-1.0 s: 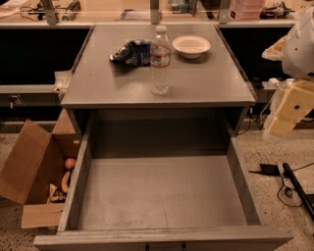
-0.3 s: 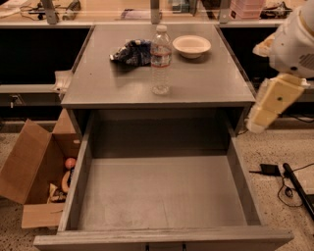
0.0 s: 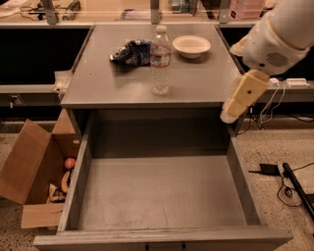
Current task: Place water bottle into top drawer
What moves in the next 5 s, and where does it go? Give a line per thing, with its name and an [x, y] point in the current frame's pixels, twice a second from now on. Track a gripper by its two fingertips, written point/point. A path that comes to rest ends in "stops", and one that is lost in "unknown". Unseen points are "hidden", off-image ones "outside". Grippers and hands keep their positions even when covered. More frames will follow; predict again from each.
clear plastic water bottle: [160, 61] [160, 61] [160, 61] [160, 61] [160, 61] [158, 61] [155, 60] [153, 61] [156, 68] [156, 79] [158, 111]
robot gripper: [227, 120]/[227, 107] [204, 115]/[205, 103] [196, 112]/[197, 100] [173, 100]/[175, 88] [156, 92]/[160, 81] [150, 79]/[155, 68] [145, 66]/[149, 55] [144, 67]/[148, 57] [148, 75]/[151, 63] [148, 85]/[151, 72] [149, 115]/[154, 101]

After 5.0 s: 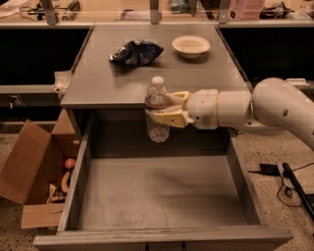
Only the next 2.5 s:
clear plastic water bottle: [158, 111] [164, 139] [166, 152] [167, 157] [167, 159] [166, 160]
robot gripper: [149, 115]/[154, 101] [156, 144]/[159, 131] [159, 158]/[162, 144] [160, 163]/[163, 149] [161, 166]/[164, 150] [161, 170]/[165, 148]

